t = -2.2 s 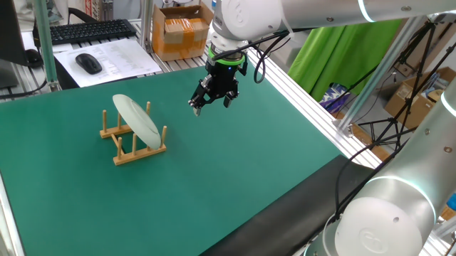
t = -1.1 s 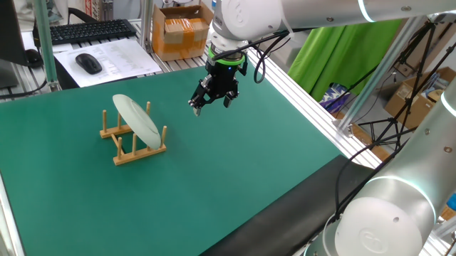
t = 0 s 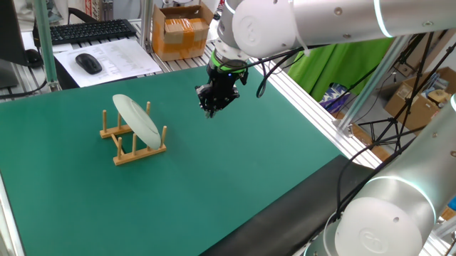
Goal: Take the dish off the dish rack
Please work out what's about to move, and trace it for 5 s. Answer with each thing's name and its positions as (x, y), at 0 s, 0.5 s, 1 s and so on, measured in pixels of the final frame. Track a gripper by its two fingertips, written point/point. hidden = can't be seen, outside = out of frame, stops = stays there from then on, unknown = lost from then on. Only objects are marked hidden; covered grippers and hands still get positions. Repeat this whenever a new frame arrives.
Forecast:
gripper: (205, 117)/(213, 116) (203, 113)/(203, 113) (196, 112)/(196, 112) (191, 110)/(191, 110) stops

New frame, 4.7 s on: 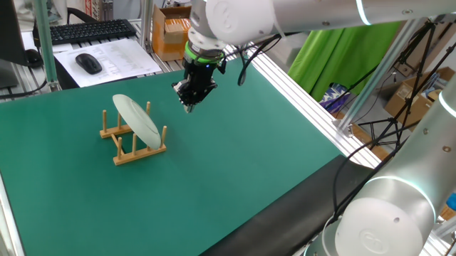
gripper: (187, 111)/(187, 111) (188, 111)/(188, 111) (186, 110)/(188, 110) (172, 104)/(179, 103) (156, 100)/(169, 98) (142, 98)/(157, 97) (128, 98)/(143, 98) (115, 104)/(138, 104) (112, 104)/(135, 104) (106, 106)/(136, 105) (106, 106)/(136, 103)

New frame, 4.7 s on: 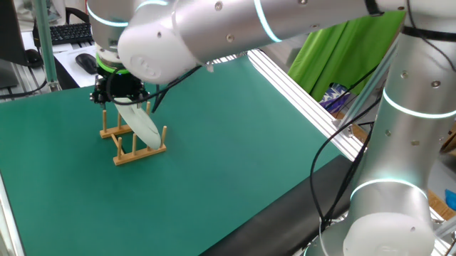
pale green plate: (137, 122) (137, 122) (138, 122) (138, 122) (140, 121) (144, 118) (149, 116) (151, 115) (151, 116) (138, 114) (123, 112)
wooden dish rack: (133, 137) (133, 137) (133, 137) (133, 137) (133, 137) (134, 136) (135, 133) (137, 132) (137, 132) (116, 129) (89, 127)
gripper: (106, 107)/(136, 106) (106, 105)/(136, 103) (108, 107)/(137, 101) (114, 108)/(142, 101) (116, 104)/(144, 97) (127, 97)/(154, 90) (132, 93)/(158, 86) (136, 93)/(153, 89) (137, 93)/(150, 89) (139, 92)/(147, 90) (141, 90)/(144, 89)

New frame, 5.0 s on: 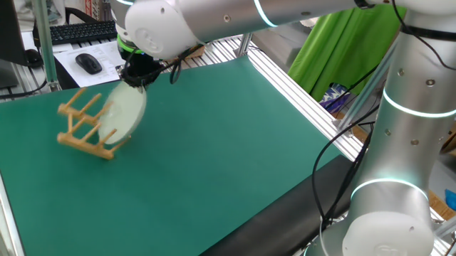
pale green plate: (123, 112) (124, 108) (125, 104) (126, 101) (129, 100) (137, 101) (146, 105) (150, 112) (148, 116) (146, 121) (146, 126)
wooden dish rack: (89, 127) (83, 130) (76, 134) (73, 136) stops
gripper: (141, 90)/(144, 89) (143, 88)/(144, 87) (146, 82)/(147, 81) (148, 79)/(149, 79) (149, 78)/(150, 78) (157, 78)/(158, 77) (166, 83)/(167, 83) (168, 90)/(169, 89) (167, 95)/(168, 94) (165, 101)/(166, 100) (164, 104)/(165, 103)

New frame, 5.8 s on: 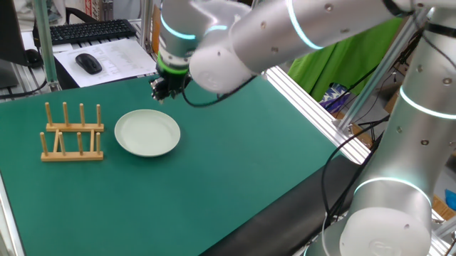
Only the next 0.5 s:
gripper: (161, 100)/(172, 97) (169, 91)/(170, 91)

